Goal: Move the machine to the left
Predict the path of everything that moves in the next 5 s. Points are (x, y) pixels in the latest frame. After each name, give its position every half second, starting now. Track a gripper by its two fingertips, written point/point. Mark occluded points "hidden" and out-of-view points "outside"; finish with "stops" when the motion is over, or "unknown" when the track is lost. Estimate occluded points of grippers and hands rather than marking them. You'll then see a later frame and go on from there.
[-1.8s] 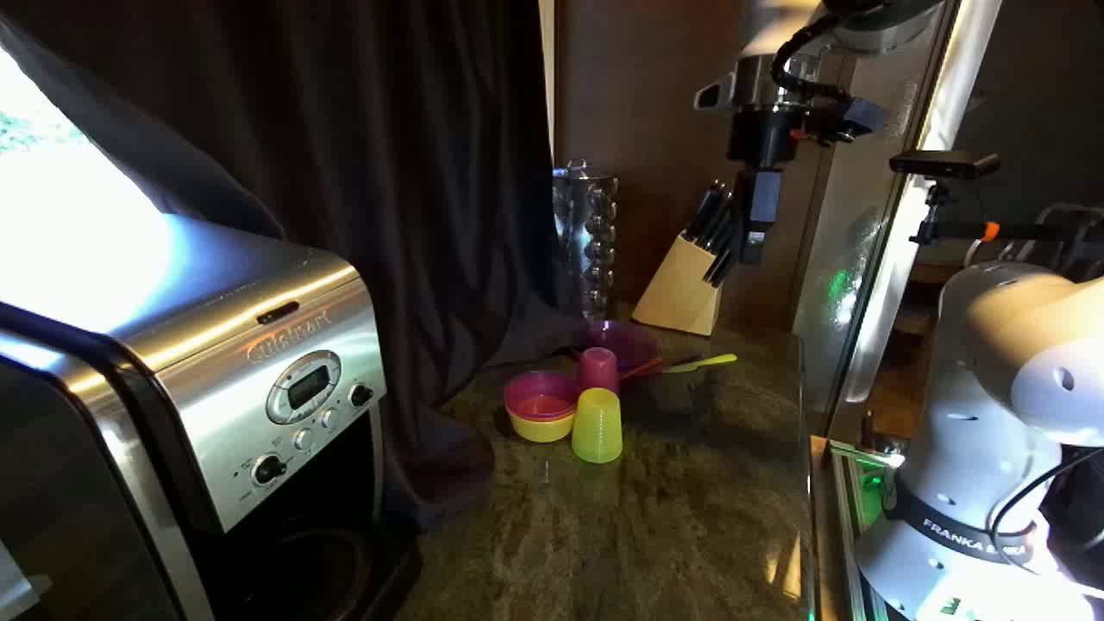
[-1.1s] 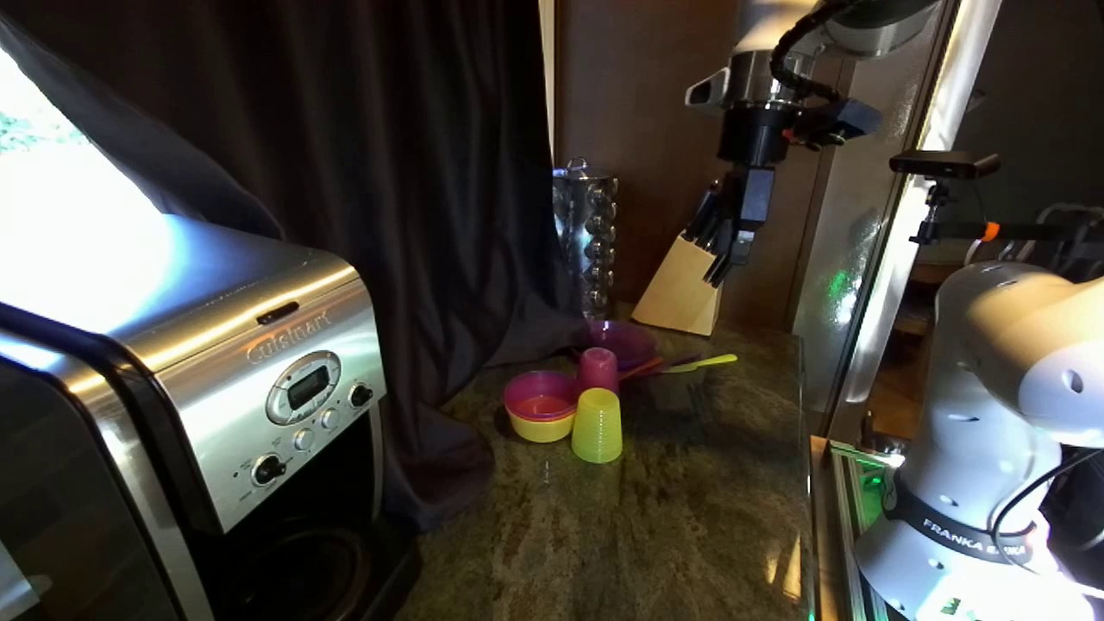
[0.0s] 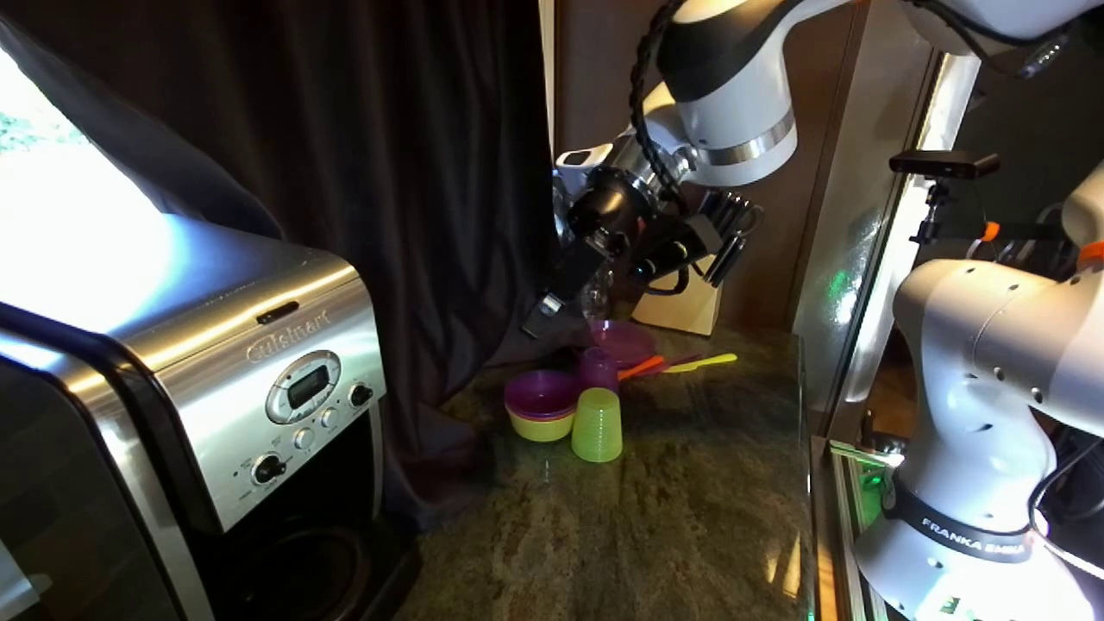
gripper: (527, 334)/(529, 333) (434, 313)/(434, 313) (399, 309)/(399, 309) (358, 312)/(358, 312) (326, 329)/(326, 328) (290, 331)/(289, 330) (266, 326)/(266, 325) (255, 307)/(255, 307) (220, 338)/(220, 337) (212, 344)/(212, 344) (190, 366)/(189, 365)

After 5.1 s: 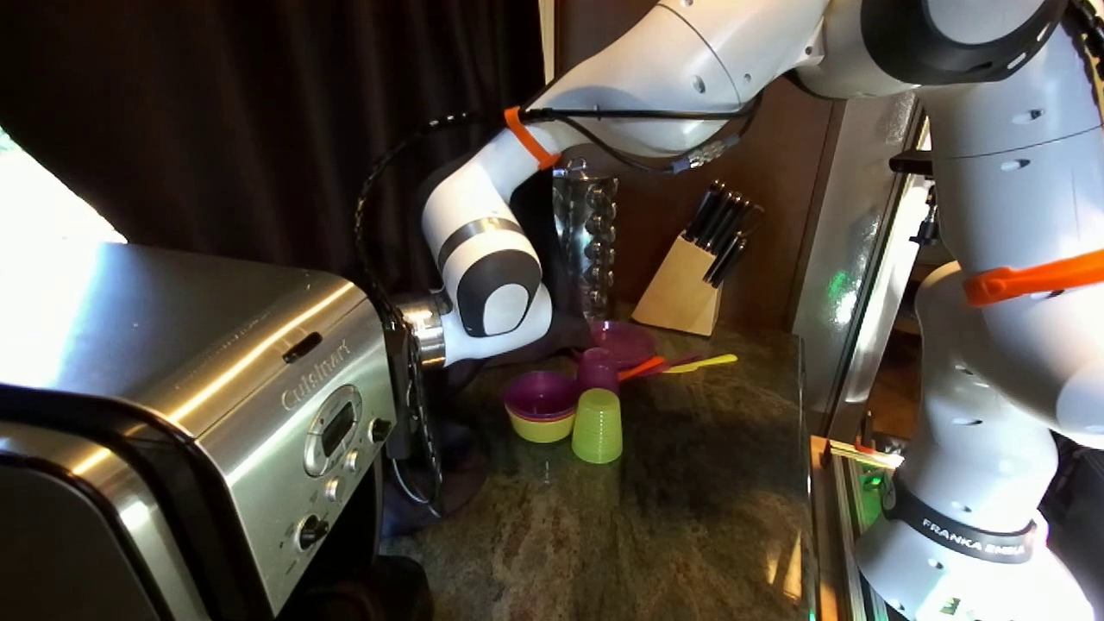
stainless steel coffee maker: (190, 459) (197, 468) (210, 480) (210, 480) (210, 480) (210, 480) (210, 480) (210, 481) (210, 486) (198, 502) (166, 527)
gripper: (186, 374)/(186, 374) (171, 411)/(170, 411) (153, 452)/(153, 451) (238, 367)/(238, 366) (337, 351)/(337, 350) (373, 343)/(372, 342) (411, 396)/(411, 395) (418, 436)/(418, 435) (420, 448)/(419, 448) (421, 510)/(420, 509) (404, 591)/(403, 590)

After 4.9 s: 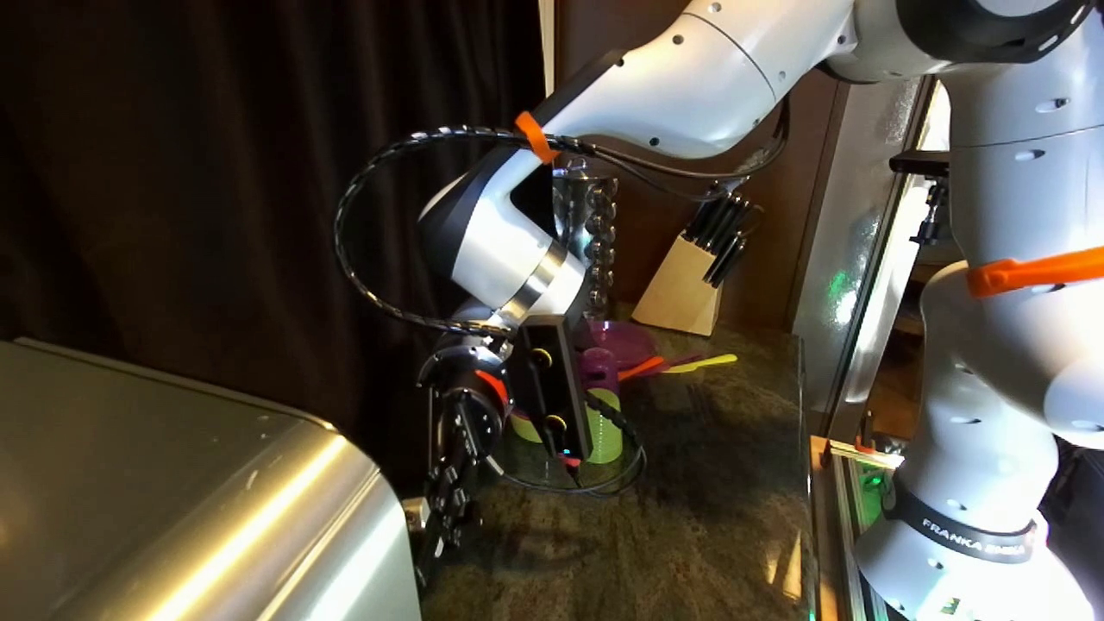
stainless steel coffee maker: (179, 521) (128, 544) (88, 551) stops
gripper: (407, 568)/(407, 567) outside outside outside outside outside outside outside outside outside outside

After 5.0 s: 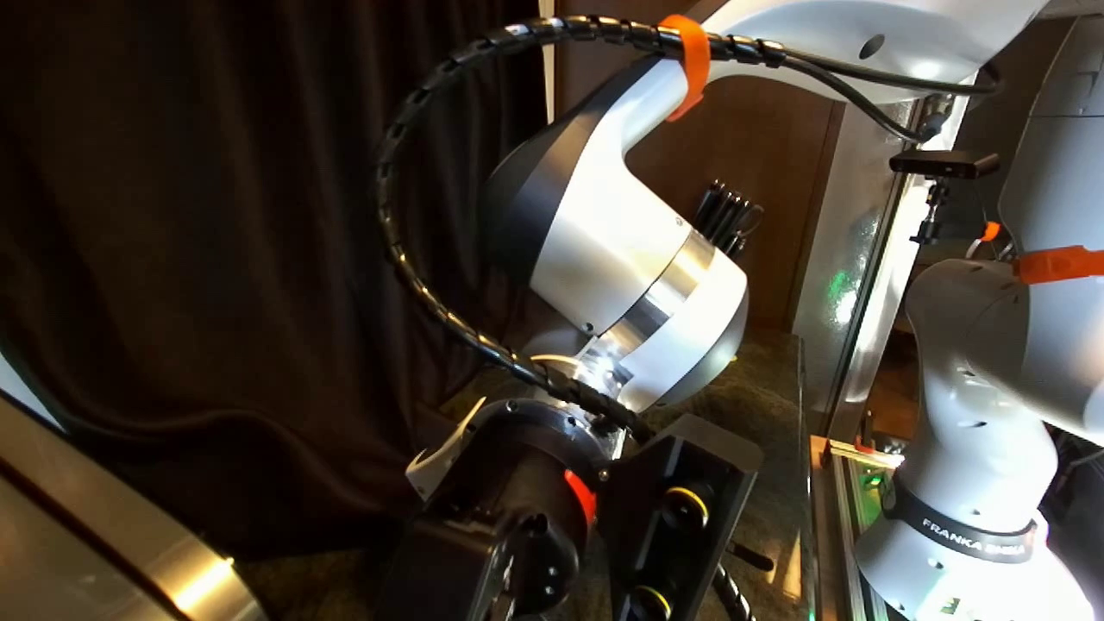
gripper: outside outside outside outside outside outside outside outside outside outside (38, 596)/(35, 595)

